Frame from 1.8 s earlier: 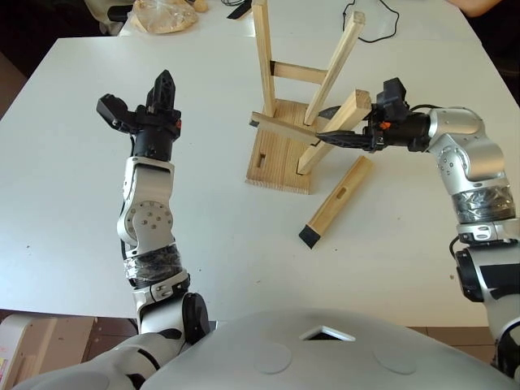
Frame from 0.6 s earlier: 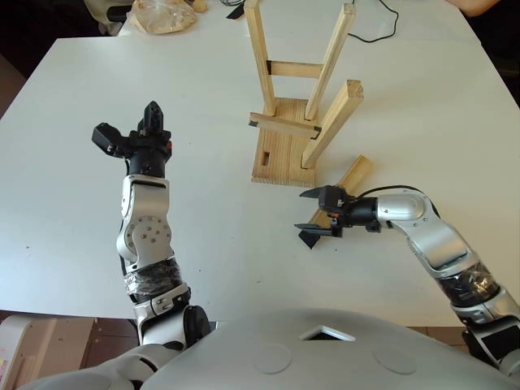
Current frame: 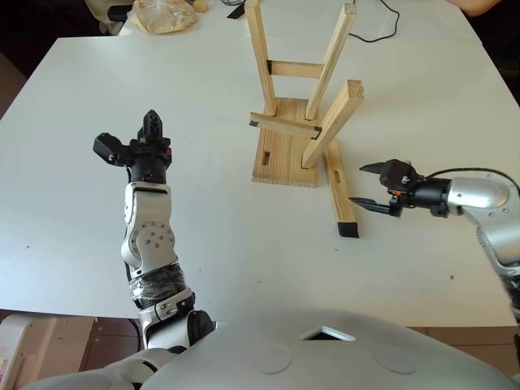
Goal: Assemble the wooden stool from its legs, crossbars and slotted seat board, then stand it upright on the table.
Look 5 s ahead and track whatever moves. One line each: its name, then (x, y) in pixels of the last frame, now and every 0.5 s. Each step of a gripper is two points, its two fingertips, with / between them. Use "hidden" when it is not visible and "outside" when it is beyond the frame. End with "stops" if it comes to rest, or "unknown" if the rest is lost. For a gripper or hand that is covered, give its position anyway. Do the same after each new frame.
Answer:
wooden leg with black tip: (339, 184) (339, 184) (361, 181) (383, 178) (410, 72) (373, 16) (301, 38) (299, 63) (272, 88) (245, 106) (219, 102)
left gripper: (152, 110)/(151, 115) (157, 110)/(156, 115) (158, 106)/(157, 112) (160, 102)/(158, 108) (141, 38)/(143, 45) (147, 0)/(150, 4) (197, 0)/(204, 9) (240, 11)/(253, 32) (262, 39)/(257, 56) (272, 62)/(254, 73) (236, 64)/(220, 65)
right gripper: (349, 198)/(359, 169) (331, 185)/(354, 176) (353, 190)/(375, 185) (375, 195)/(396, 193) (397, 75)/(403, 85) (362, 28)/(372, 36) (303, 88)/(329, 79) (321, 130)/(339, 116) (311, 159)/(326, 142) (315, 165)/(324, 148) (373, 73)/(365, 70)

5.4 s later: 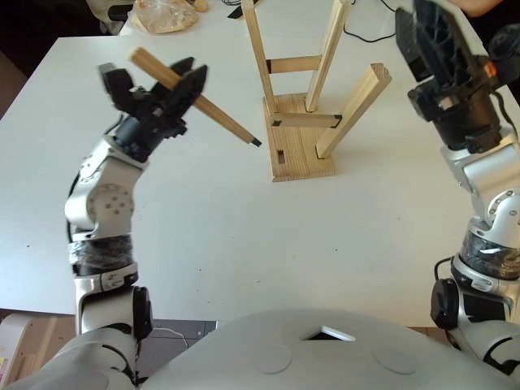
wooden stool frame: (307, 97) (307, 97) (298, 101) (287, 113) (283, 115) (283, 116) (285, 115) (284, 114) (280, 114) stops
wooden leg with black tip: (197, 98) (250, 115) (248, 132) (245, 145) (247, 150) (252, 153) (257, 152) (253, 148) (243, 144) (233, 139) (233, 139)
left gripper: (207, 66)/(193, 58) (271, 93)/(258, 80) (272, 128)/(263, 105) (271, 144)/(263, 122) (273, 147)/(264, 126) (279, 151)/(270, 129) (285, 150)/(275, 128) (277, 152)/(265, 130) (262, 156)/(245, 135) (246, 161)/(225, 140) (184, 153)/(169, 148)
right gripper: (419, 0)/(399, 8) (461, 0)/(443, 0) (449, 0)/(431, 0) (422, 0)/(409, 0) (320, 73)/(326, 62) (277, 128)/(284, 120) (302, 69)/(306, 66) (325, 36)/(329, 32) (334, 65)/(338, 62) (344, 95)/(347, 92) (375, 101)/(378, 98)

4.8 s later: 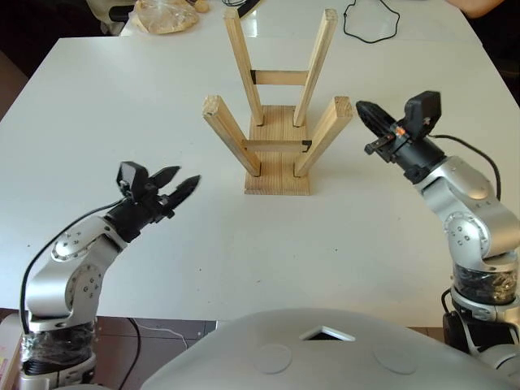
wooden stool frame: (276, 114) (276, 114) (282, 113) (284, 111) (284, 111) (284, 111) (282, 110) (278, 123) (275, 136) (278, 136) (282, 136)
wooden leg with black tip: (233, 139) (233, 139) (240, 139) (242, 136) (242, 136) (241, 136) (239, 135) (225, 120) (214, 105) (217, 104) (222, 102)
left gripper: (201, 175)/(180, 167) (159, 119)/(151, 120) (223, 122)/(219, 121) (171, 56)/(166, 56) (243, 3)/(238, 3) (237, 38)/(232, 38) (197, 115)/(194, 114) (204, 145)/(201, 143) (216, 169)/(214, 166) (213, 202)/(211, 200) (231, 202)/(228, 200)
right gripper: (356, 104)/(359, 101) (403, 96)/(407, 95) (350, 109)/(354, 107) (392, 21)/(396, 20) (347, 0)/(353, 0) (336, 28)/(341, 27) (324, 98)/(327, 95) (300, 149)/(302, 146) (291, 184)/(292, 181) (342, 173)/(343, 171) (337, 175)/(339, 172)

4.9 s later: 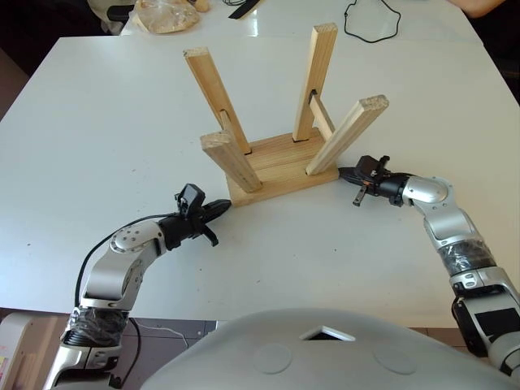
wooden stool frame: (280, 135) (289, 131) (299, 110) (291, 139) (291, 137) (291, 137) (292, 135) (295, 117) (291, 79) (280, 63) (287, 74)
wooden leg with black tip: (219, 102) (234, 101) (253, 97) (249, 142) (249, 142) (249, 142) (251, 140) (250, 124) (243, 79) (236, 50) (245, 64)
left gripper: (232, 202)/(229, 200) (226, 187)/(223, 185) (218, 152)/(215, 149) (217, 165)/(214, 163) (204, 198)/(197, 193) (234, 205)/(223, 184) (248, 192)/(240, 177) (247, 169)/(239, 155) (227, 100)/(221, 97) (202, 38)/(202, 51) (207, 39)/(205, 54)
right gripper: (336, 171)/(338, 168) (345, 182)/(347, 179) (358, 180)/(360, 176) (365, 168)/(367, 165) (371, 184)/(375, 177) (345, 194)/(355, 171) (332, 188)/(340, 171) (342, 162)/(352, 147) (354, 91)/(364, 88) (350, 36)/(351, 50) (361, 33)/(358, 50)

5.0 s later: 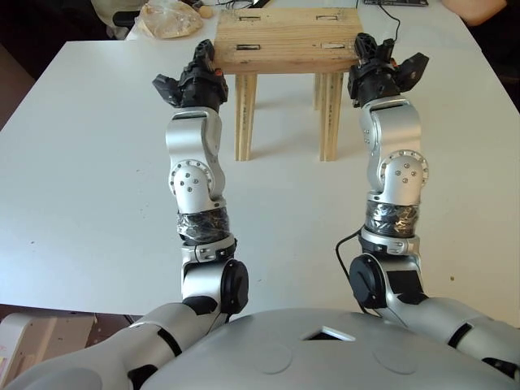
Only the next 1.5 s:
wooden stool frame: (287, 74) (305, 70) stops
left gripper: (207, 39)/(205, 54) (128, 9)/(141, 37) (172, 98)/(128, 115) (196, 122)/(163, 133)
right gripper: (361, 33)/(358, 50) (435, 0)/(414, 26) (419, 88)/(464, 101) (392, 106)/(427, 110)

